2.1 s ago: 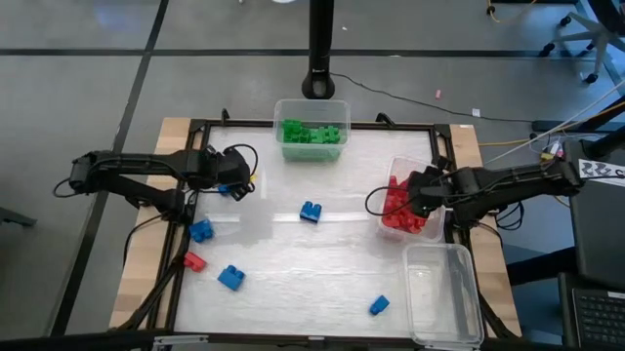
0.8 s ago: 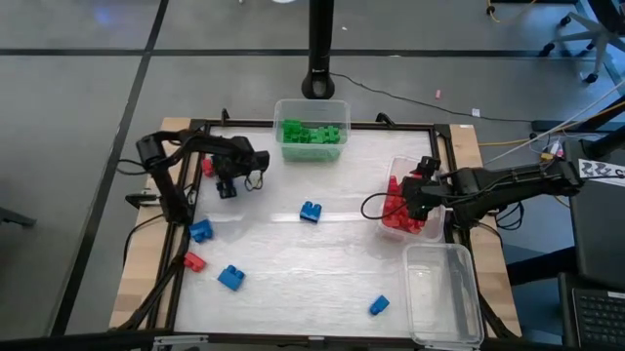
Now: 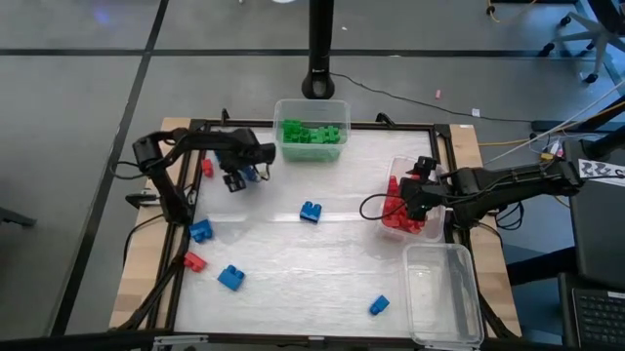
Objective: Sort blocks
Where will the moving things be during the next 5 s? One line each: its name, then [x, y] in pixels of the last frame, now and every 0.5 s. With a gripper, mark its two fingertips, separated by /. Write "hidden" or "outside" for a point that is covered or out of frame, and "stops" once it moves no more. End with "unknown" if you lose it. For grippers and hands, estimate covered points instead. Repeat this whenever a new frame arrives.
small red block: [207, 168] [207, 168] hidden hidden hidden [242, 183] [244, 183] [246, 178] [265, 171] [290, 192] [301, 203]
narrow blue block: [249, 173] [243, 173] [243, 175] [256, 198] stops
robot's left gripper: [219, 160]/[223, 174] [200, 158]/[206, 170] [209, 170]/[215, 182] [224, 188]/[227, 201] [236, 166]/[239, 180] [232, 172]/[234, 185] [239, 177]/[239, 190] [239, 174]/[240, 181] [268, 167]/[269, 175] [296, 192]/[294, 201] [309, 201]/[307, 211]
robot's right gripper: [402, 196]/[407, 174] [399, 196]/[404, 174] [399, 196]/[403, 174] [399, 196]/[403, 174] [399, 196]/[403, 174] [399, 196]/[403, 174] [398, 196]/[402, 174] [397, 197]/[401, 174] [357, 194]/[360, 168] [310, 205]/[313, 178] [301, 216]/[303, 188]

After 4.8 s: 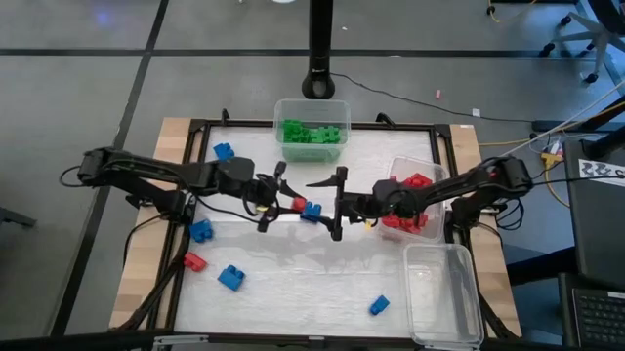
small red block: [299, 204] [304, 203] [305, 203] [305, 204] [305, 206] [336, 190] [370, 186] [395, 185] hidden [396, 193] [396, 193]
robot's left gripper: [305, 201]/[303, 211] [311, 200]/[308, 210] [311, 200]/[308, 210] [311, 201]/[308, 211] [311, 200]/[308, 211] [296, 190]/[293, 206] [279, 200]/[277, 214] [279, 201]/[277, 215] [275, 202]/[274, 215] [282, 205]/[282, 218] [285, 203]/[286, 216]
robot's right gripper: [303, 213]/[305, 185] [302, 215]/[303, 191] [301, 210]/[302, 196] [294, 213]/[294, 199] [294, 210]/[294, 200] [319, 196]/[319, 187] [384, 182]/[387, 172] [389, 187]/[395, 168] [331, 211]/[329, 187] [318, 222]/[318, 200] [317, 217]/[320, 194]

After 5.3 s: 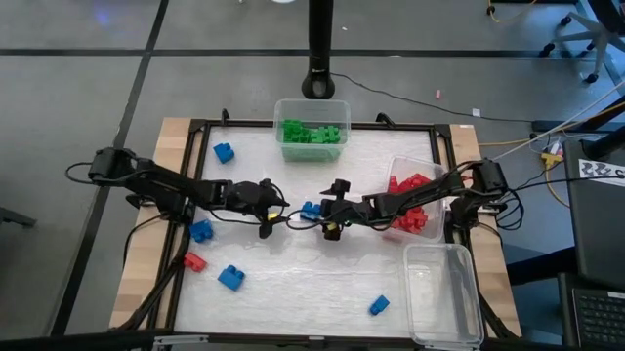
long red block: [194, 261] [194, 261] [194, 261] hidden hidden hidden hidden [233, 255] [269, 230] [290, 234] [298, 237]
robot's left gripper: [290, 206]/[291, 219] [273, 215]/[275, 228] [231, 249]/[231, 263] [208, 254]/[205, 269] [199, 253]/[196, 268] [198, 254]/[193, 267] [199, 257]/[196, 267] [233, 251]/[232, 263] [274, 221]/[275, 234] [296, 227]/[295, 239] [300, 234]/[297, 244]
robot's right gripper: [315, 218]/[321, 194] [315, 218]/[320, 194] [318, 217]/[322, 193] [318, 213]/[323, 189] [318, 213]/[323, 189] [318, 213]/[323, 189] [319, 216]/[322, 192] [326, 229]/[322, 204] [316, 240]/[312, 213] [312, 237]/[309, 211] [314, 241]/[303, 228]

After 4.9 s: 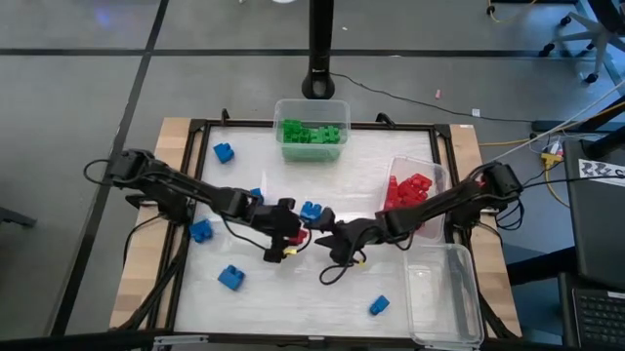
long red block: [297, 236] [301, 240] [302, 240] [302, 240] [305, 235] [338, 216] [396, 180] [405, 188] stops
robot's left gripper: [300, 232]/[298, 243] [303, 238]/[300, 248] [306, 238]/[303, 248] [307, 238]/[303, 248] [301, 225]/[297, 240] [287, 211]/[285, 227] [282, 209]/[281, 225] stops
robot's right gripper: [315, 241]/[304, 226] [310, 243]/[298, 234] [306, 242]/[299, 236] [305, 241]/[301, 237] [308, 237]/[304, 233] [340, 220]/[339, 214] [396, 185]/[398, 176] [407, 194]/[412, 180] [367, 208]/[373, 182] [316, 218]/[317, 196] [309, 219]/[314, 198]

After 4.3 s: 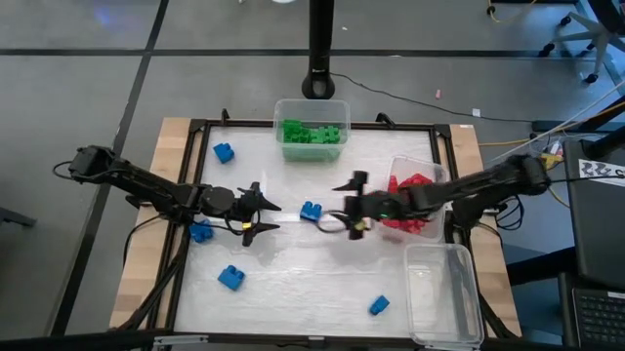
square blue block: [311, 212] [311, 212] [311, 212] [320, 218] [335, 226] [366, 243] [407, 266] [431, 281] stops
robot's left gripper: [282, 210]/[280, 226] [281, 210]/[280, 226] [281, 210]/[280, 226] [281, 210]/[280, 226] [281, 210]/[280, 226] [282, 210]/[281, 225] [283, 209]/[281, 225] [283, 209]/[281, 225] [282, 209]/[281, 224] [253, 182]/[261, 193] [246, 183]/[256, 193]
robot's right gripper: [332, 214]/[334, 191] [309, 221]/[312, 199] [309, 221]/[314, 199] [311, 220]/[314, 203] [321, 226]/[322, 209] [383, 263]/[378, 242] [424, 277]/[424, 255] [411, 269]/[412, 246] [355, 232]/[356, 208] [319, 212]/[323, 191] [310, 216]/[312, 195]

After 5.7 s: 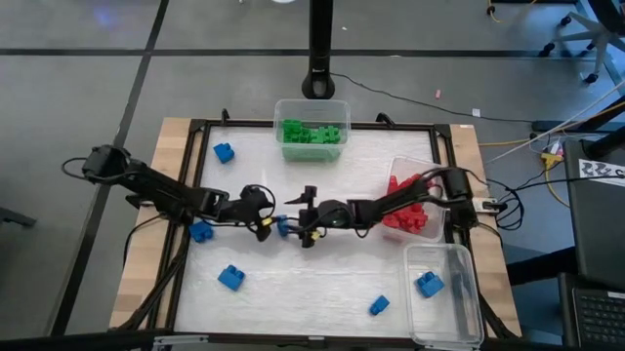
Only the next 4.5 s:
narrow blue block: [282, 225] [283, 226] [283, 226] [282, 225] [281, 224] [282, 223] [281, 220] [281, 219] [289, 220] [309, 225]
robot's right gripper: [284, 224]/[286, 202] [279, 234]/[278, 213] [277, 232]/[278, 212] [276, 231]/[276, 211] [274, 235]/[272, 214] [276, 233]/[276, 208] [277, 229]/[278, 204] [277, 230]/[278, 206] [275, 228]/[275, 211] [289, 232]/[285, 215]

